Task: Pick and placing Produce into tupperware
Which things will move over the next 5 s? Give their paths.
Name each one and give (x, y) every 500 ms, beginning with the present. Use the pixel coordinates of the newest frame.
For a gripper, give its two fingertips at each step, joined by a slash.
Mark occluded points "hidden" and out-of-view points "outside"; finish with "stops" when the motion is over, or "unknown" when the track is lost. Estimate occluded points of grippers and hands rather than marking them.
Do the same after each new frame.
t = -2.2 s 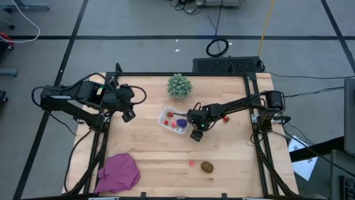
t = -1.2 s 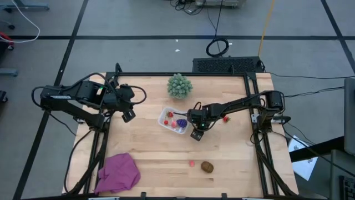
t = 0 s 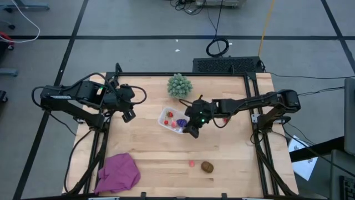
small brown fruit: hidden (177, 118) (173, 119) (175, 120) (175, 120) (175, 120) (179, 128) stops
robot's right gripper: (183, 131)/(184, 128) (175, 121)/(176, 118) (172, 122)/(173, 118) (175, 124)/(176, 121) (175, 122)/(176, 118) (175, 122)/(175, 118) (172, 122)/(173, 116) (175, 120)/(175, 114) (203, 128)/(204, 121) (222, 120)/(225, 114) (227, 118)/(231, 112)

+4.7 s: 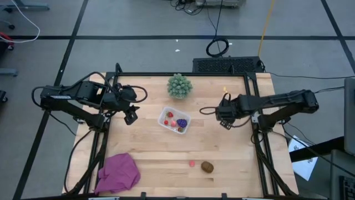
robot's right gripper: (229, 115)/(233, 109) (227, 118)/(231, 113) (228, 117)/(232, 112) (227, 118)/(232, 113) (226, 117)/(230, 113) (227, 120)/(232, 116) (223, 121)/(227, 117) stops

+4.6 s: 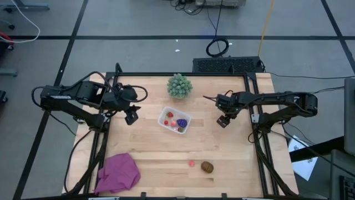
red strawberry: hidden hidden hidden hidden hidden hidden hidden (184, 123) (171, 117) hidden (173, 119)
robot's right gripper: (223, 122)/(228, 117) (224, 122)/(229, 117) (224, 123)/(229, 118) (224, 123)/(228, 118) (224, 122)/(228, 118) (219, 120)/(223, 116) (198, 122)/(200, 118) (182, 126)/(183, 122) (171, 122)/(172, 117) stops

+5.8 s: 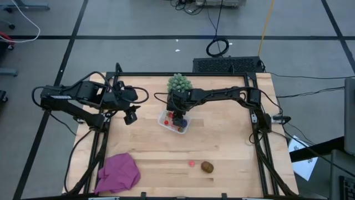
robot's left gripper: (137, 99)/(140, 107) (137, 99)/(140, 107) (137, 99)/(140, 107) (137, 99)/(140, 107) (137, 100)/(140, 108) (145, 113)/(147, 121) (174, 153)/(171, 161) (184, 172)/(182, 180) (189, 163)/(187, 170) (191, 158)/(190, 166) (192, 159)/(191, 166)
robot's right gripper: (172, 120)/(173, 115) (172, 120)/(173, 116) (172, 121)/(173, 116) (169, 121)/(169, 114) (168, 119)/(168, 112) (190, 108)/(189, 98) (196, 103)/(196, 93) (192, 104)/(192, 94) (194, 82)/(195, 72) stops

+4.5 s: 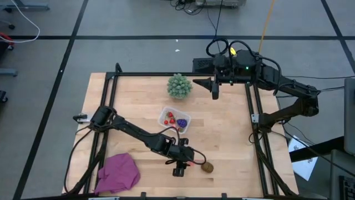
small pink peach: (192, 163) (192, 163) (192, 163) (192, 163) (192, 163) (192, 163) hidden hidden hidden hidden (172, 121)
robot's left gripper: (191, 158)/(190, 166) (192, 159)/(191, 166) (192, 160)/(191, 168) (193, 159)/(192, 167) (193, 160)/(192, 167) (193, 159)/(192, 166) (193, 160)/(193, 165) (194, 161)/(194, 165) (194, 155)/(193, 160) (189, 136)/(188, 141) (169, 116)/(170, 120)
robot's right gripper: (194, 79)/(195, 70) (194, 79)/(195, 70) (194, 79)/(195, 71) (194, 79)/(195, 71) (194, 79)/(195, 71) (194, 79)/(195, 71) (194, 79)/(195, 71) (194, 79)/(195, 71) (196, 76)/(197, 67) (207, 73)/(208, 63) (209, 75)/(209, 65)

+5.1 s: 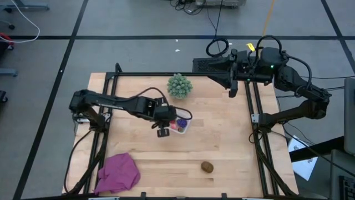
robot's left gripper: (169, 116)/(170, 120) (171, 115)/(172, 119) (173, 118)/(173, 122) (174, 118)/(175, 122) (174, 115)/(175, 122) (162, 86)/(165, 94) (135, 83)/(137, 92) stops
robot's right gripper: (208, 75)/(209, 65) (208, 75)/(209, 65) (206, 76)/(207, 66) (206, 76)/(207, 66) (206, 77)/(207, 67) (206, 86)/(207, 76) (193, 99)/(192, 88) (199, 125)/(196, 112) (205, 137)/(201, 124) (205, 159)/(204, 148) (206, 162)/(208, 153)

